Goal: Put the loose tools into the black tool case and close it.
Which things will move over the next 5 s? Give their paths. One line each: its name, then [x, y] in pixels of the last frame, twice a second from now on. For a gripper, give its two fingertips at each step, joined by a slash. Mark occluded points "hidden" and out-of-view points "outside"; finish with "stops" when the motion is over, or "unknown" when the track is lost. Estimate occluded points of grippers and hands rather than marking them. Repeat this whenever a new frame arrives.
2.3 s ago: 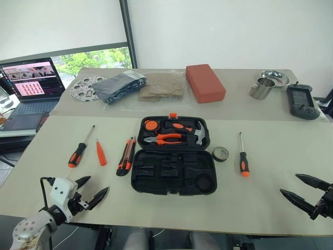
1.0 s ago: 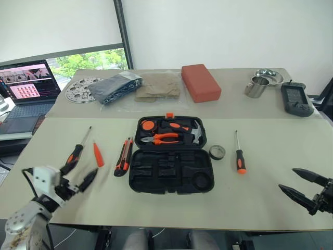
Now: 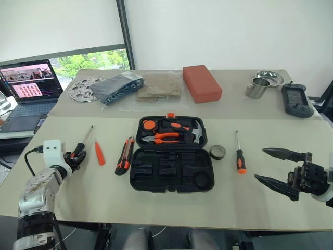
black and orange screwdriver: [79, 149] [71, 135] [140, 132] [161, 140] [165, 149] stops
left gripper: [76, 152]/[85, 152] [67, 140]/[77, 140] [137, 132]/[140, 136] [156, 138]/[157, 143] [158, 146]/[158, 152] [157, 146]/[156, 157] [155, 134]/[153, 154] [164, 141]/[163, 150] [169, 144]/[168, 148] [171, 146]/[169, 149] [171, 145]/[170, 152]
right gripper: [262, 149]/[254, 175] [263, 150]/[256, 175] [277, 158]/[266, 180] [280, 159]/[267, 180] [280, 157]/[266, 180] [279, 155]/[265, 178] [279, 153]/[264, 176] [277, 155]/[262, 178] [276, 155]/[262, 177] [275, 155]/[262, 177] [271, 156]/[257, 176]

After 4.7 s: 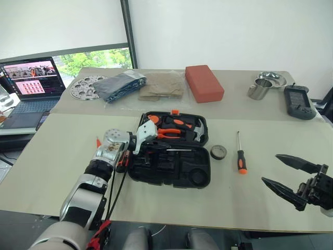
black and orange screwdriver: [241, 156] [241, 156] [241, 155] [240, 155] [243, 149] [200, 133] [183, 155] [179, 156] [180, 157] [176, 159] [176, 159]
left gripper: [171, 146]/[169, 149] [169, 142]/[168, 152] [166, 135]/[166, 154] [161, 131]/[162, 157] [151, 131]/[153, 157] [123, 131]/[131, 154] [111, 145]/[122, 169] [110, 143]/[120, 167] [113, 142]/[123, 166] stops
right gripper: [275, 155]/[261, 178] [268, 156]/[253, 174] [260, 157]/[242, 168] [253, 157]/[234, 164] [250, 153]/[241, 157] [201, 131]/[198, 135] [184, 152]/[181, 156] [184, 139]/[183, 162] [176, 144]/[174, 148] [175, 152]/[174, 156] [174, 155]/[174, 159]

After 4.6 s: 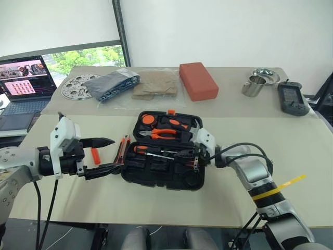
black and orange screwdriver: [157, 150] [157, 150] [158, 151] [158, 151] [155, 151] [147, 152] [147, 152] [151, 152] [152, 152] stops
orange voltage tester pen: [95, 152] [96, 152] [97, 152] [97, 152] [93, 153] [84, 157] [83, 158] [87, 156] [86, 154] [80, 148] [85, 138]
orange and black utility knife: [121, 155] [122, 155] [123, 155] [123, 155] [120, 156] [111, 159] [111, 159] [114, 158] [116, 158] stops
black plastic tool case: [164, 151] [165, 151] [165, 151] [165, 151] [162, 152] [155, 152] [155, 152] [158, 152] [159, 152] stops
left gripper: [115, 141]/[124, 165] [115, 143]/[124, 166] [116, 144]/[124, 167] [115, 145]/[124, 168] [112, 149]/[122, 170] [109, 147]/[120, 168] [98, 148]/[111, 162] [87, 157]/[100, 161] [81, 158]/[93, 159] [77, 152]/[86, 152] [81, 142]/[87, 141]
right gripper: [174, 153]/[174, 157] [174, 155]/[174, 159] [175, 157]/[175, 160] [175, 156]/[175, 160] [180, 149]/[178, 159] [194, 143]/[187, 158] [207, 141]/[199, 161] [223, 140]/[217, 164] [235, 141]/[230, 166] [236, 139]/[232, 165] [238, 139]/[235, 165]

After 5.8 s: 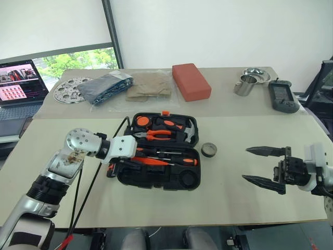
left gripper: [143, 157]/[142, 165] [142, 158]/[142, 168] [142, 157]/[142, 168] [143, 156]/[142, 168] [144, 157]/[143, 164] [145, 158]/[144, 161] [145, 158]/[145, 161] [111, 132]/[119, 139] [107, 143]/[121, 143] [114, 147]/[126, 144] [118, 146]/[128, 142]
right gripper: [246, 149]/[242, 176] [245, 150]/[242, 176] [245, 150]/[242, 176] [246, 149]/[241, 175] [246, 147]/[241, 174] [245, 147]/[241, 173] [245, 149]/[241, 174] [242, 149]/[239, 176] [239, 149]/[236, 176] stops

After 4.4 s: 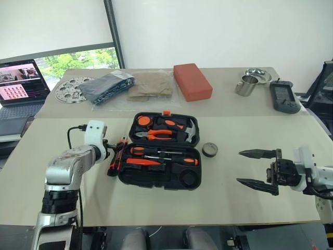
orange and black utility knife: [117, 157] [118, 157] [117, 158] [106, 157] [93, 158] [92, 159] [92, 160] [103, 146] [113, 133] [138, 137] [153, 146]
left gripper: [113, 147]/[125, 144] [119, 145]/[129, 141] [115, 148]/[124, 147] [104, 148]/[113, 149] [90, 147]/[100, 146] [89, 146]/[104, 144] [89, 155]/[102, 154] [102, 140]/[113, 142] [114, 124]/[123, 131] [142, 130]/[145, 141] [158, 141]/[157, 152]
right gripper: [238, 153]/[236, 179] [239, 152]/[237, 178] [240, 151]/[237, 177] [239, 149]/[237, 175] [239, 147]/[236, 173] [238, 147]/[235, 173] [238, 145]/[235, 171] [236, 146]/[235, 172] [235, 146]/[236, 172] [238, 148]/[238, 174] [240, 153]/[238, 179]

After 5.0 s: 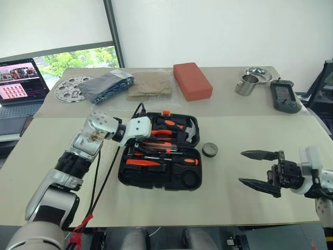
orange and black utility knife: [153, 146] [153, 162] [153, 172] [154, 173] [154, 174] [154, 178] stops
left gripper: [158, 141]/[157, 152] [156, 157]/[155, 168] [155, 167]/[153, 178] [156, 169]/[155, 180] [156, 168]/[155, 181] [159, 163]/[158, 180] [163, 166]/[162, 177] [166, 172]/[165, 177] [168, 177]/[166, 181] [168, 174]/[166, 178] [166, 170]/[164, 174]
right gripper: [240, 153]/[238, 179] [240, 154]/[238, 180] [240, 155]/[238, 181] [240, 155]/[238, 182] [240, 156]/[238, 182] [240, 156]/[238, 182] [240, 156]/[238, 182] [240, 156]/[238, 182] [241, 155]/[238, 182] [240, 153]/[237, 179] [234, 149]/[230, 174]

